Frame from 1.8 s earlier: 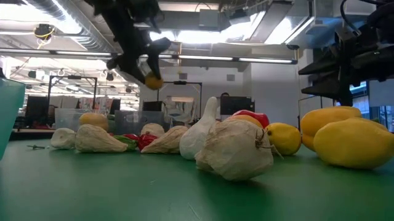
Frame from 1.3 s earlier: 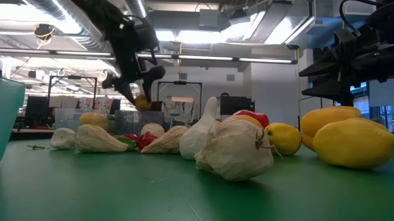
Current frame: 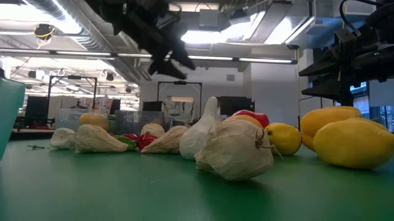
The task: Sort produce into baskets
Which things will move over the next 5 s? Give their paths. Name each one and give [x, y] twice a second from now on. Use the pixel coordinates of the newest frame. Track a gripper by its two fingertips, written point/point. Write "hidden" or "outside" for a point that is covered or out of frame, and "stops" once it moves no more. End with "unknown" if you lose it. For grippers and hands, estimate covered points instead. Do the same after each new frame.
yellow lemon: hidden hidden hidden hidden hidden hidden hidden [185, 80] [172, 93] [159, 107] [147, 123]
robot's left gripper: [185, 79]/[194, 70] [199, 102]/[212, 96] [193, 122]/[209, 118] [194, 129]/[211, 124] [186, 143]/[203, 140] [188, 143]/[198, 142] [195, 122]/[204, 119] [174, 86]/[182, 83] [149, 102]/[157, 100] [144, 109]/[152, 108] [142, 110]/[155, 107]

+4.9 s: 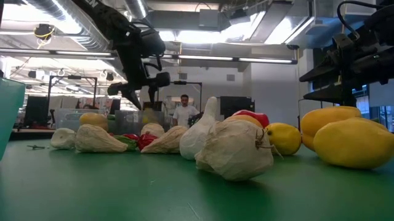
yellow lemon: hidden hidden hidden hidden hidden hidden hidden hidden [209, 91] [167, 100] [159, 103]
robot's left gripper: [142, 110]/[154, 107] [164, 99]/[176, 93] [207, 78]/[215, 72] [220, 103]/[230, 95] [221, 108]/[233, 100] [228, 130]/[241, 127] [222, 136]/[236, 134] [220, 136]/[233, 133] [210, 92]/[223, 87] [165, 101]/[180, 99] [156, 104]/[171, 102]

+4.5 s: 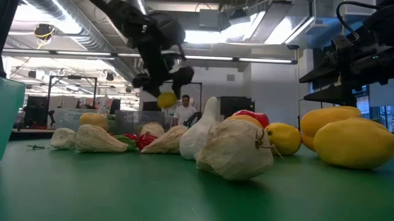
yellow lemon: [167, 100] [159, 103] [165, 115] hidden hidden hidden hidden hidden hidden hidden hidden
round orange fruit: hidden hidden hidden hidden hidden hidden hidden [189, 103] [158, 82] [135, 105] [130, 127]
robot's left gripper: [165, 101]/[180, 99] [156, 104]/[171, 102] [159, 102]/[177, 101] [180, 100]/[196, 93] [203, 88]/[220, 81] [200, 126]/[222, 124] [198, 145]/[218, 145] [207, 111]/[222, 109] [150, 87]/[165, 85] [135, 104]/[150, 103] [146, 97]/[163, 95]

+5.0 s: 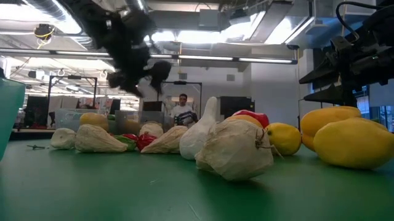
orange mango: [243, 133] [243, 133] [243, 133] [243, 133] [242, 132] [239, 131] [244, 123] [232, 82] [192, 73] [158, 93] [148, 113]
white long-necked garlic: [200, 134] [200, 134] [200, 134] [200, 134] [198, 134] [190, 134] stops
robot's left gripper: [146, 97]/[163, 95] [200, 54]/[206, 38] [246, 55]/[242, 35] [252, 80]/[232, 70] [260, 115]/[242, 110] [249, 142]/[225, 139] [247, 141]/[232, 135] [242, 86]/[242, 72] [189, 68]/[198, 63] [153, 99]/[165, 97] [147, 101]/[161, 99]

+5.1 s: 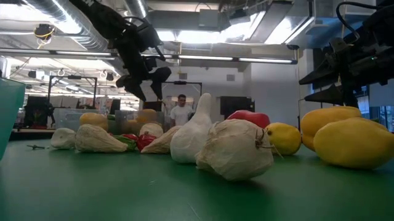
yellow lemon with dark stem: [282, 139] [282, 139] [282, 139] [282, 139] [282, 139] [281, 134] [280, 122] [278, 109] [257, 97] [205, 86] [161, 80]
large yellow-orange mango: [331, 129] [331, 129] [331, 129] [331, 129] [332, 127] [335, 127] [342, 128] [350, 130] [354, 131] stops
robot's left gripper: [146, 101]/[162, 99] [183, 85]/[193, 75] [225, 56]/[232, 45] [265, 79]/[282, 72] [277, 90]/[300, 82] [280, 128]/[313, 122] [270, 141]/[303, 138] [272, 142]/[299, 138] [260, 70]/[279, 59] [189, 53]/[202, 49] [159, 87]/[171, 85]

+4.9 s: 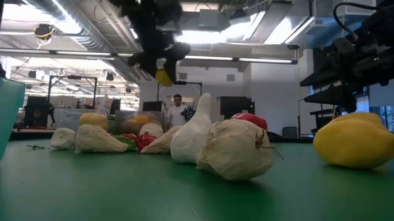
yellow lemon with dark stem: [164, 77] [149, 91] [143, 107] hidden hidden hidden hidden hidden hidden hidden hidden
robot's left gripper: [163, 82]/[175, 81] [145, 96]/[156, 94] [143, 105]/[155, 105] [155, 98]/[168, 95] [239, 28]/[245, 7] [304, 51]/[321, 21] [338, 72]/[367, 44] [340, 69]/[371, 36] [340, 53]/[380, 11] [333, 64]/[375, 9] [344, 87]/outside

